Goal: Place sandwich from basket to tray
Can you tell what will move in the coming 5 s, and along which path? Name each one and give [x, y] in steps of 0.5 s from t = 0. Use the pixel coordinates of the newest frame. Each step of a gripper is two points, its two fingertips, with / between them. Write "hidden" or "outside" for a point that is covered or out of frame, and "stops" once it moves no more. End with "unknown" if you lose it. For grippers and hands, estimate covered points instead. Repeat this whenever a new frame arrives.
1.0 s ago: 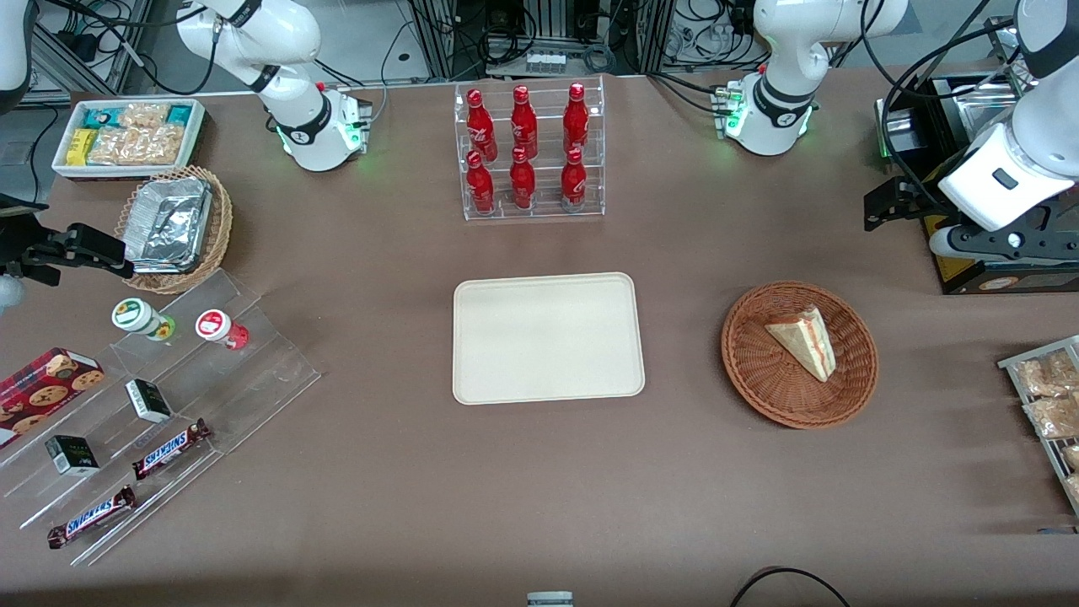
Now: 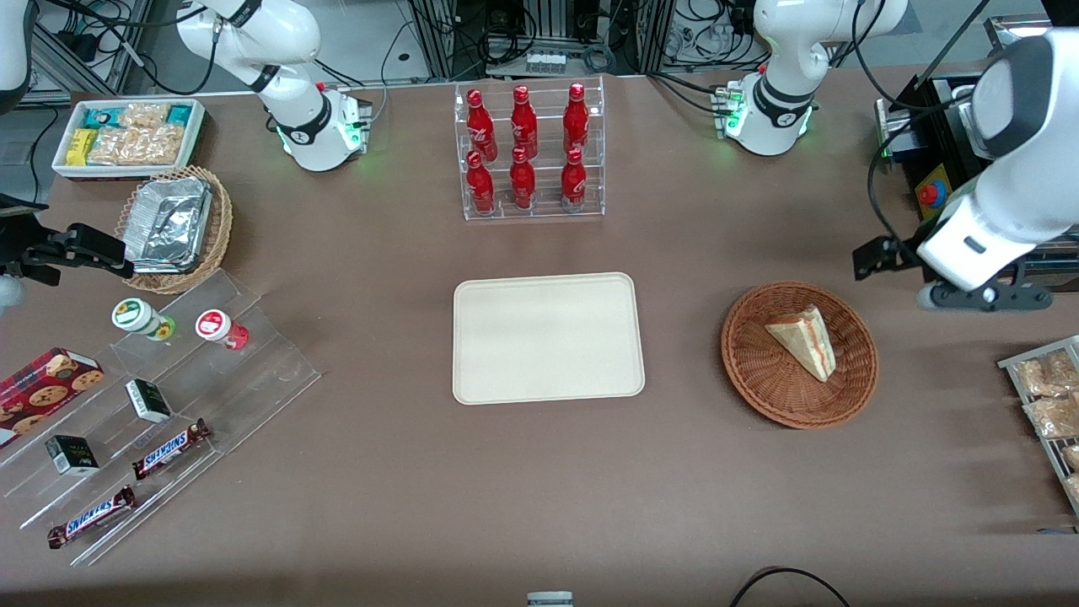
triangular sandwich: [804, 341] [804, 341] [804, 341] [804, 341] [804, 341] [804, 341] [804, 341] [802, 341] [775, 341] [684, 342] [611, 338]
gripper: [860, 274]/[923, 275] [850, 318]/[905, 316] [829, 334]/[876, 317] [810, 346]/[846, 319] [803, 345]/[836, 316] [794, 340]/[824, 313] [799, 333]/[811, 322] [809, 326]/[815, 320] [775, 323]/[782, 319] [678, 315]/[686, 313] [606, 313]/[615, 312]

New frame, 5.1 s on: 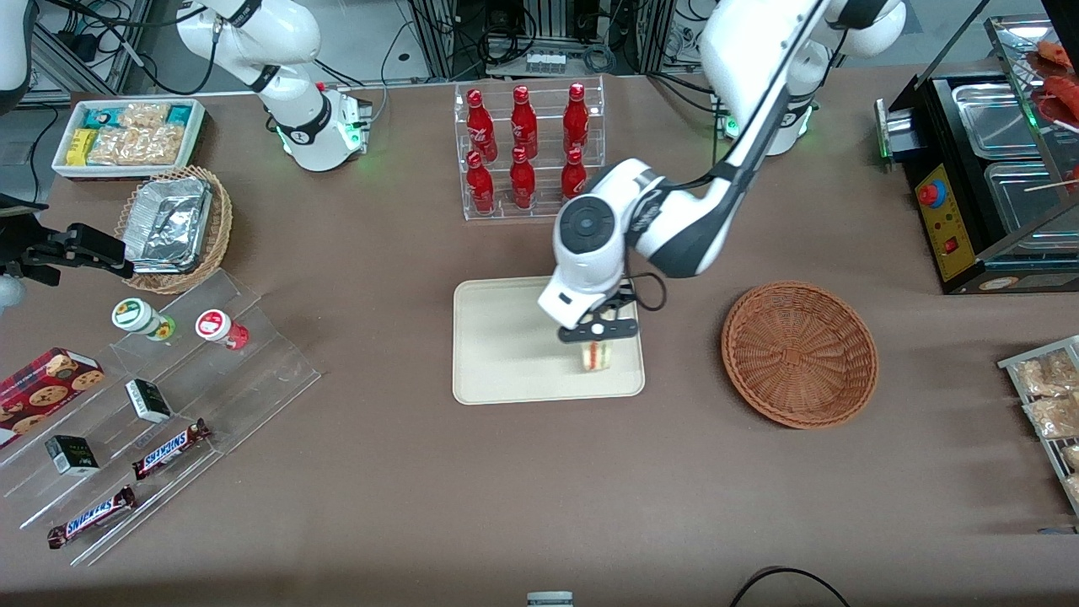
triangular sandwich: [595, 337] [571, 336] [546, 334] stops
gripper: [594, 313]/[602, 312] [555, 314]/[563, 314] [538, 318]/[545, 317] [537, 319]/[545, 318] [534, 318]/[548, 317] [513, 317]/[556, 314] [512, 294]/[562, 290] [573, 314]/[628, 301] [614, 318]/[671, 302] [677, 309]/[738, 300] [784, 276]/[848, 282]

